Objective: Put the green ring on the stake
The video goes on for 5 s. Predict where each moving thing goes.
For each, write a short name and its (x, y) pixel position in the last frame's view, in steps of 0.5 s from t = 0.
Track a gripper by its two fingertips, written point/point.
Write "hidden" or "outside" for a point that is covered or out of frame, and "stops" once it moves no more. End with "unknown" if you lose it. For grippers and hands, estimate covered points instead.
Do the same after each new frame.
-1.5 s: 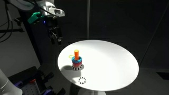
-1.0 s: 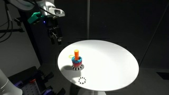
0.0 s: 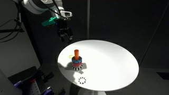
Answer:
gripper: (70, 43)/(64, 42) (75, 42)/(68, 41) (74, 42)/(67, 41) (74, 43)/(66, 41) (73, 46)/(66, 44) (71, 51)/(65, 49) (71, 53)/(64, 51) (71, 55)/(65, 53) (73, 55)/(67, 54) (75, 55)/(69, 53) (76, 55)/(69, 54)

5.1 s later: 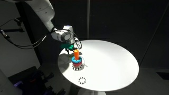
green ring: (72, 56) (72, 56) (72, 56) (72, 56) (72, 56) (73, 54) (74, 49) (75, 45) (75, 43) (74, 45) (74, 48)
gripper: (75, 55)/(69, 54) (75, 55)/(69, 54) (75, 56)/(69, 55) (75, 56)/(68, 55) (75, 57)/(70, 56) (76, 54)/(71, 53) (77, 50)/(72, 49) (79, 45)/(73, 45) (79, 42)/(73, 42) (78, 45)/(71, 45) (78, 49)/(72, 48)

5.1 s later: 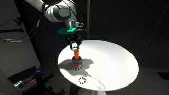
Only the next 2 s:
green ring: (75, 49) (75, 50) (76, 51) (77, 52) (78, 53)
gripper: (78, 49)/(72, 48) (79, 51)/(72, 50) (79, 51)/(73, 50) (81, 52)/(74, 51) (82, 54)/(76, 53)

